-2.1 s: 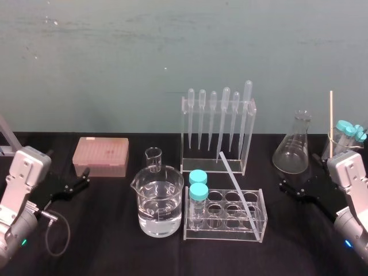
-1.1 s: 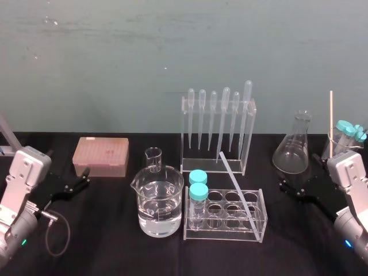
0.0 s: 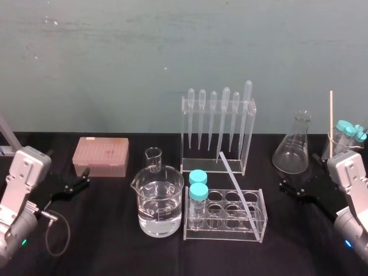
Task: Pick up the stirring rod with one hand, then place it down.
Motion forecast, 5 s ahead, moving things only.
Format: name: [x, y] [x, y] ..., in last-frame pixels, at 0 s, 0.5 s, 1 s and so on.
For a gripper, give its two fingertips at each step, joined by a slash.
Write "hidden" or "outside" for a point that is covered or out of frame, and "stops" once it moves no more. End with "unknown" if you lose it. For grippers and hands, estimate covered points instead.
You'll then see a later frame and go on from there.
translucent white stirring rod: [240, 196] [240, 196] [240, 196] [240, 196] [240, 196] [240, 196] [241, 196] [242, 195] [246, 178] [250, 161] [253, 147]
robot's right gripper: [279, 172]/[311, 156] [279, 172]/[311, 156] [259, 143]/[293, 118] [221, 158]/[247, 136] [212, 174]/[235, 158] [212, 174]/[235, 158] [217, 170]/[230, 161] [224, 167]/[227, 165] [229, 146]/[231, 145] [244, 103]/[246, 102] [247, 122]/[249, 120]

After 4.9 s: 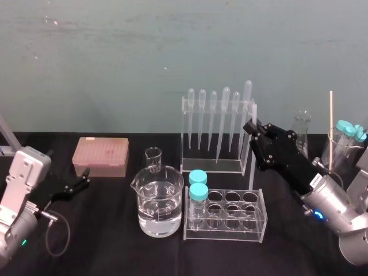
translucent white stirring rod: [253, 147] [253, 147] [253, 147] [253, 147] [253, 147] [253, 147] [253, 147] [253, 148] [253, 153] [253, 158] [252, 164]
robot's right gripper: [247, 122]/[249, 120] [247, 121]/[249, 119] [246, 121]/[249, 119] [246, 121]/[249, 119] [246, 121]/[249, 119] [246, 121]/[249, 119] [246, 121]/[249, 119] [246, 121]/[249, 119] [246, 121]/[249, 119] [245, 125]/[247, 123] [243, 137]/[245, 135]

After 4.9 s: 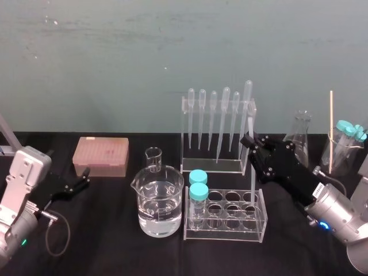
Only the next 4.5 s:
translucent white stirring rod: [252, 162] [248, 172] [246, 180] [244, 186] [242, 192] [241, 194] stops
robot's right gripper: [244, 135]/[246, 133] [239, 144]/[241, 142] [231, 161]/[233, 159] [227, 167]/[229, 165] [228, 167]/[229, 165] [223, 169]/[230, 160] [217, 172]/[233, 153] [239, 136]/[264, 114] [260, 162]/[286, 150] [260, 164]/[286, 152]

